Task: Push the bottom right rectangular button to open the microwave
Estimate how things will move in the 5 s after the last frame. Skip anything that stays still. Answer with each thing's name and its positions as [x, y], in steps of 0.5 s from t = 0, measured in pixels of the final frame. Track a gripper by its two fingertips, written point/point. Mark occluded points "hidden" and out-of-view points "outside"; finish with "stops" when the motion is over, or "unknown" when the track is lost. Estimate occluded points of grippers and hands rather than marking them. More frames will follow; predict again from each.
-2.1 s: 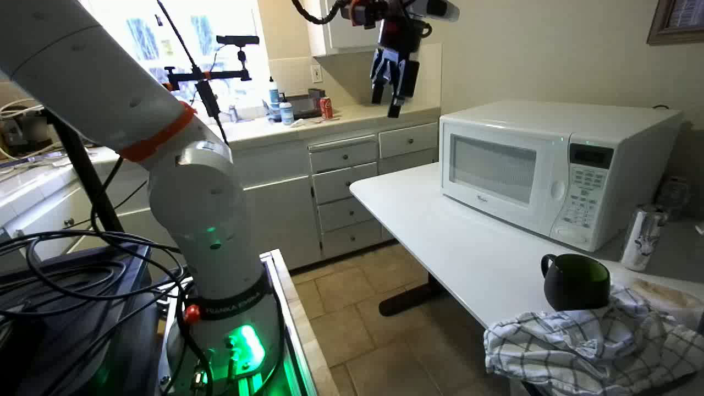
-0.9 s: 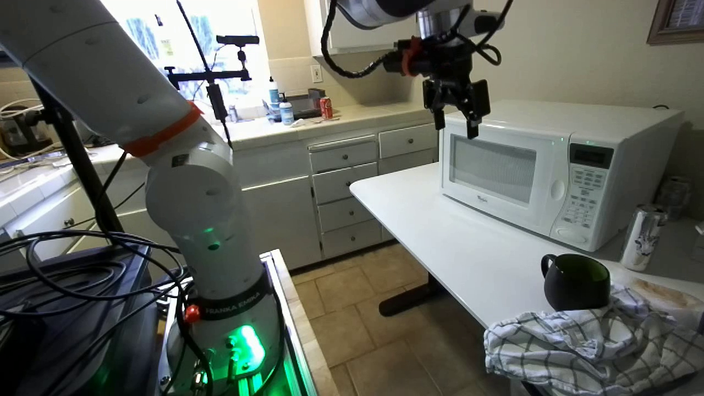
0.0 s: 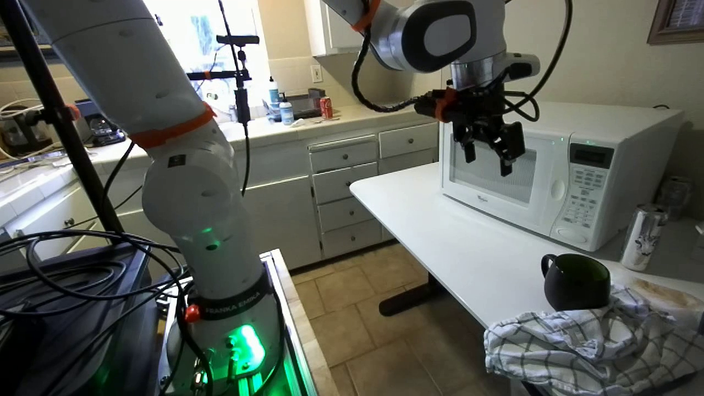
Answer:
gripper: [505, 174]/[471, 163] [537, 225]/[498, 210] [563, 238]/[523, 222] [576, 231]/[533, 219] [571, 238]/[544, 229] [559, 239]/[556, 238] [564, 243]/[563, 243] [567, 242]/[567, 242] [565, 236]/[565, 236] [565, 235]/[564, 235] [570, 245]/[570, 245]

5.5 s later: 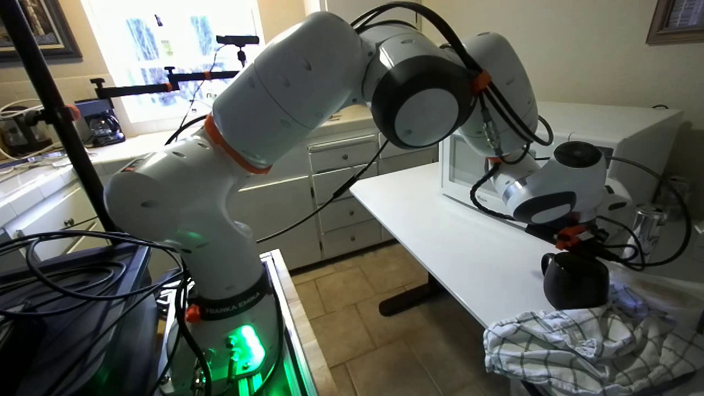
gripper: [574, 243]/[574, 243] [561, 239]/[561, 238] [558, 235]/[557, 235] [560, 235]/[559, 235] [560, 234]/[559, 234] [567, 238]/[566, 237] [568, 239]/[568, 239] [573, 239]/[572, 239] [572, 237]/[571, 237] stops

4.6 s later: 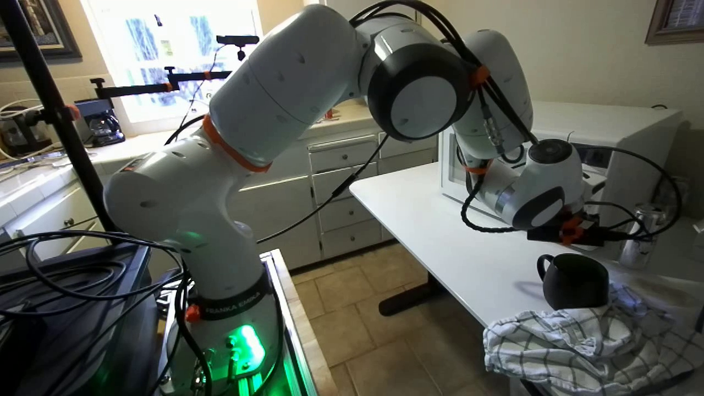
white microwave door: [502, 175] [501, 175] [501, 174] [500, 174] [496, 176] [495, 176] [494, 177] [492, 177] [487, 179] [479, 180] [471, 180]
gripper: [569, 235]/[568, 235] [568, 234]/[568, 234] [569, 234]/[568, 234] [567, 234]/[567, 234] [570, 235]/[569, 235] [572, 237]/[572, 237] [556, 230]/[556, 230] [534, 235]/[533, 235] [517, 208]/[500, 212] [559, 124]/[516, 139] [581, 68]/[528, 84]

